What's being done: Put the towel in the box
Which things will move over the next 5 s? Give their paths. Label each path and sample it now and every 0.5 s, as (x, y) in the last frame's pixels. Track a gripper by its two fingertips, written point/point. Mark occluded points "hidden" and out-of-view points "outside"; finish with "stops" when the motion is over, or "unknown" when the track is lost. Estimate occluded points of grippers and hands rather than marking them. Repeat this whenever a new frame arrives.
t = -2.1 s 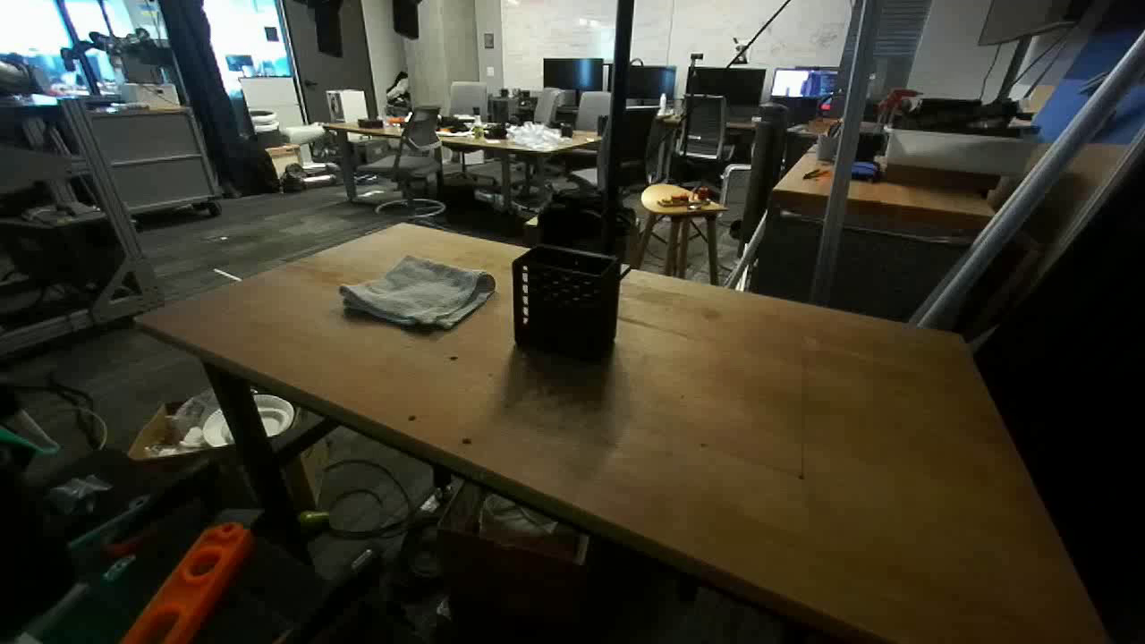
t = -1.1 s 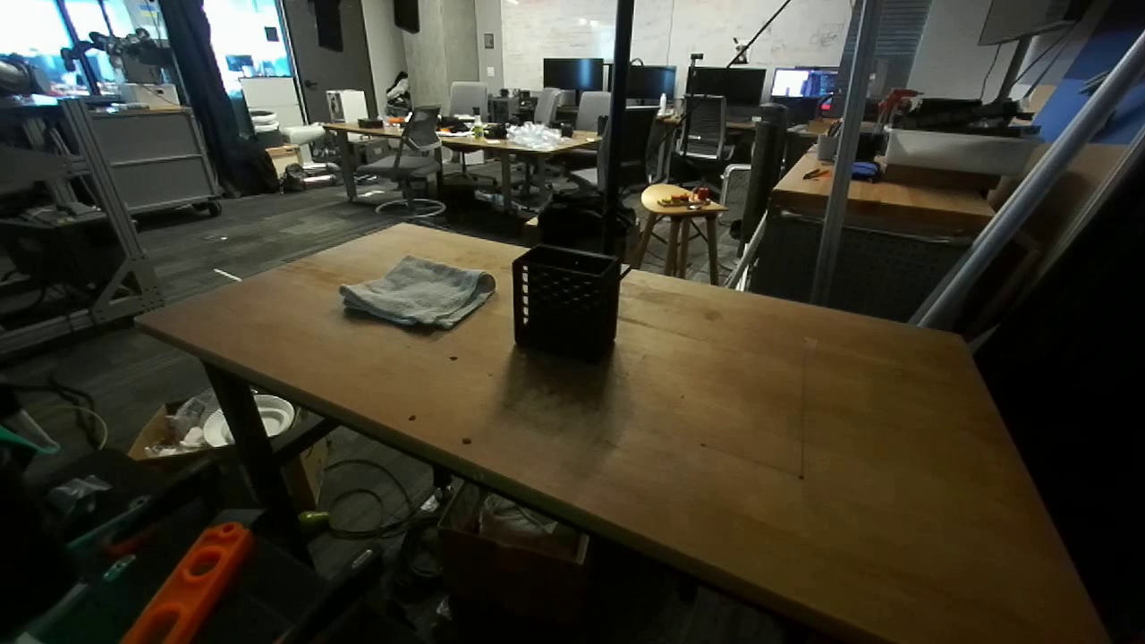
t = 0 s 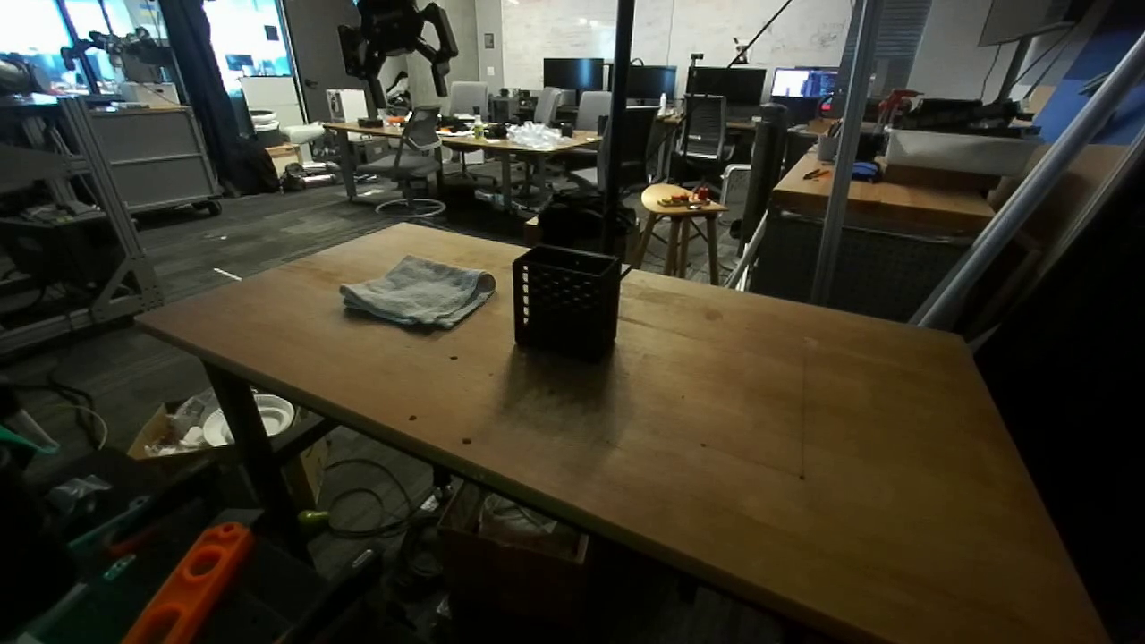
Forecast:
light blue towel: (419, 292) (419, 292) (419, 292) (419, 292) (419, 292) (419, 292) (419, 294) (424, 297) (460, 289) (498, 254) (528, 207)
gripper: (444, 98)/(387, 110) (436, 129)/(384, 141) (443, 175)/(394, 185) (448, 221)/(400, 230) (437, 262)/(387, 268) (433, 292)/(383, 296) (431, 297)/(388, 300) (419, 300)/(404, 301) (454, 293)/(445, 294) (494, 214)/(485, 215) (536, 188)/(526, 190)

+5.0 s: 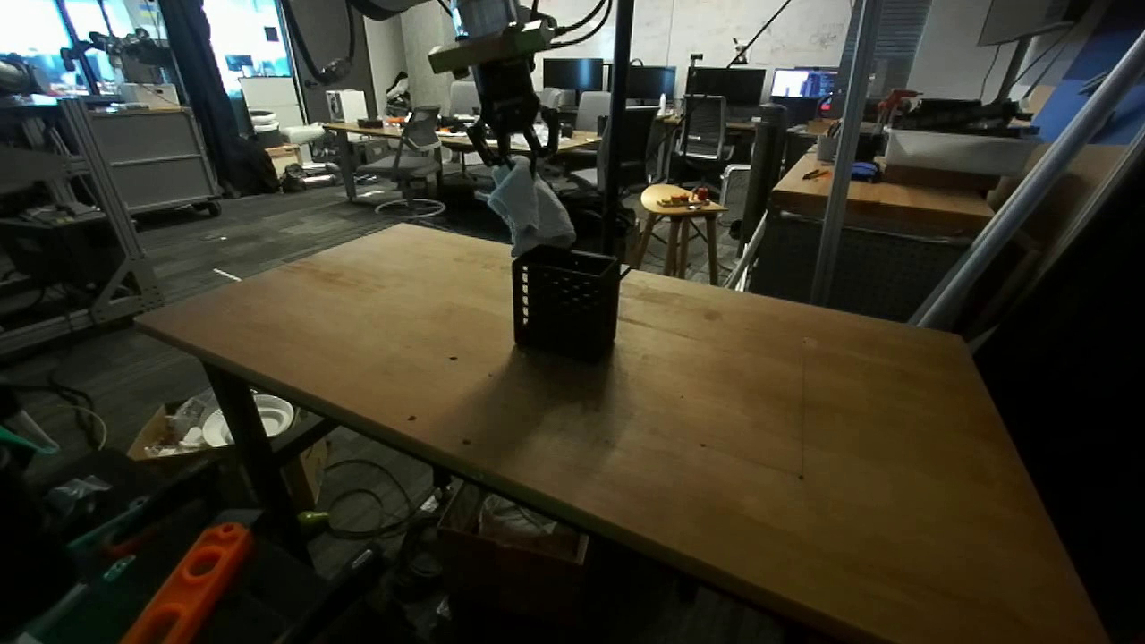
light blue towel: (528, 207) (548, 219) (548, 250) (546, 263) (541, 265) (534, 258) (528, 248) (528, 247) (528, 248) (528, 249) (527, 261)
black perforated box: (565, 302) (565, 302) (565, 302) (564, 305) (558, 304) (551, 301) (544, 299) stops
gripper: (536, 188)/(526, 190) (565, 205)/(555, 207) (568, 241)/(557, 243) (562, 273)/(552, 274) (555, 276)/(545, 276) (556, 259)/(527, 259) (539, 222)/(501, 227) (526, 206)/(516, 208) (524, 206)/(522, 206) (530, 236)/(529, 237) (531, 269)/(530, 269)

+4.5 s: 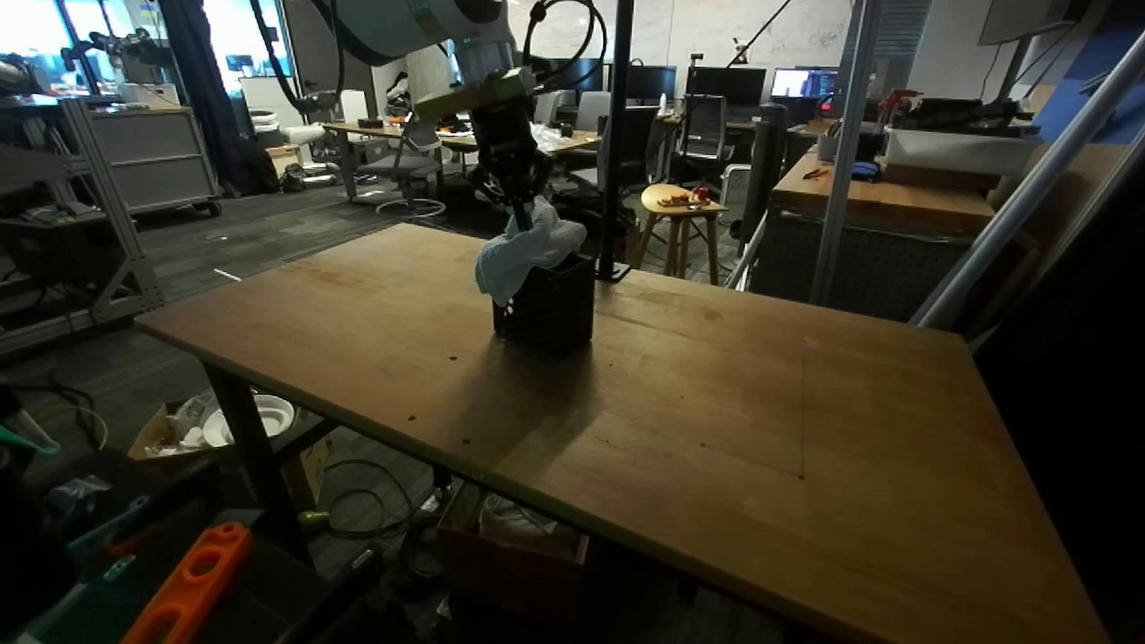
light blue towel: (528, 249) (527, 260) (514, 268) (483, 273) (452, 274) (429, 270) (421, 264) stops
black perforated box: (544, 299) (541, 299) (526, 297) (494, 293) (463, 290) (441, 295) (435, 301) stops
gripper: (530, 233)/(528, 234) (532, 268)/(530, 268) (515, 285)/(514, 285) (472, 285)/(470, 285) (447, 286)/(446, 286) (426, 279)/(424, 279) (420, 264)/(418, 264) (442, 220)/(440, 220) (471, 152)/(469, 152) (465, 179)/(463, 180) (452, 207)/(451, 207)

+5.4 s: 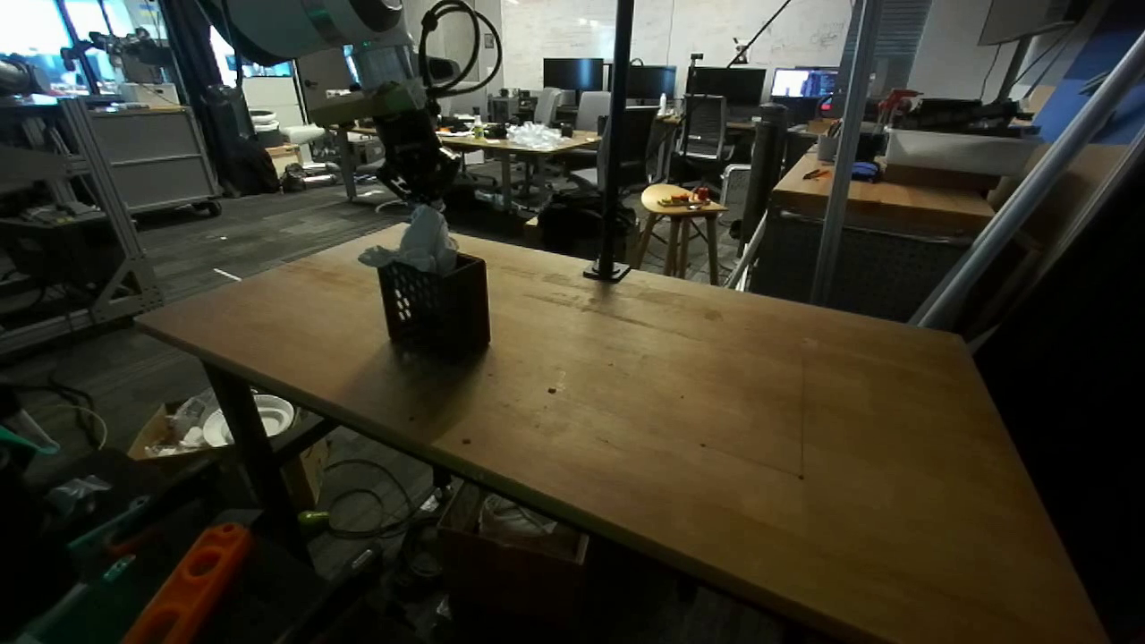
light blue towel: (420, 256) (419, 259) (419, 263) (421, 276) (421, 300) stops
gripper: (438, 227)/(437, 228) (427, 234)/(425, 234) (421, 244)/(419, 244) (421, 260)/(420, 260) (424, 303)/(422, 303) (416, 310)/(415, 309) (414, 305)/(412, 305) (426, 261)/(424, 261) (418, 225)/(416, 226) (394, 231)/(392, 232) (382, 247)/(380, 247)

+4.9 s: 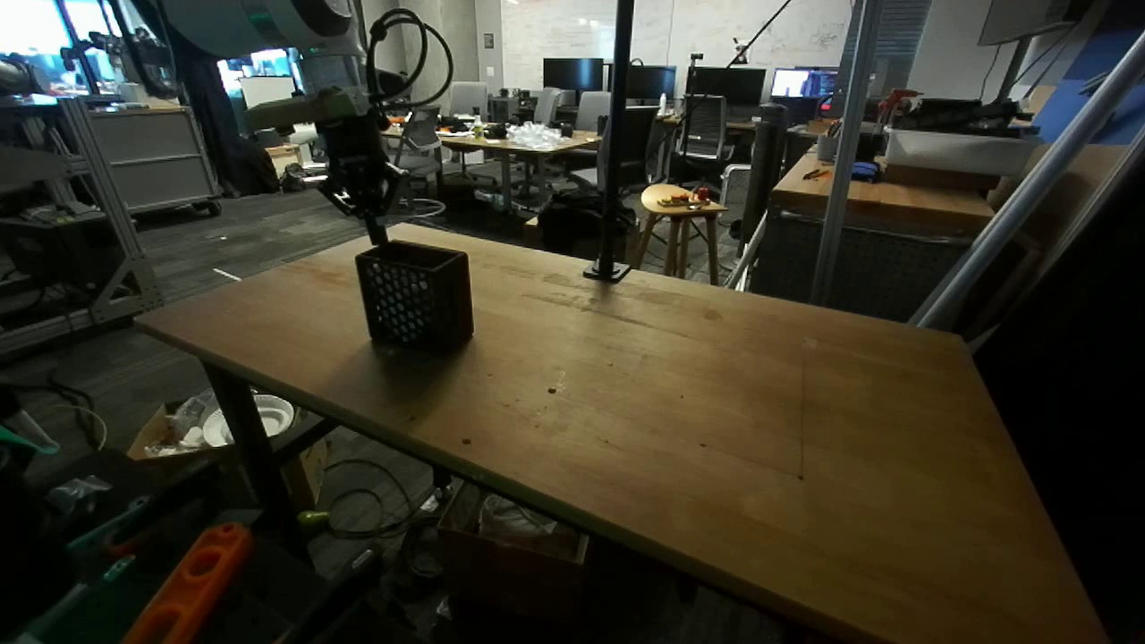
light blue towel: (415, 302) (413, 302) (413, 302) (412, 304) (410, 301) (424, 305) (441, 311) (460, 318) (473, 322) stops
black perforated box: (415, 297) (413, 297) (413, 297) (412, 299) (410, 296) (424, 300) (441, 305) (460, 311) (473, 315) stops
gripper: (383, 245)/(381, 245) (380, 264)/(378, 264) (390, 277)/(388, 277) (391, 281)/(389, 281) (386, 281)/(384, 281) (403, 282)/(401, 282) (425, 286)/(423, 285) (443, 289)/(441, 289) (457, 293)/(455, 293) (467, 286)/(456, 285) (471, 283)/(451, 282)

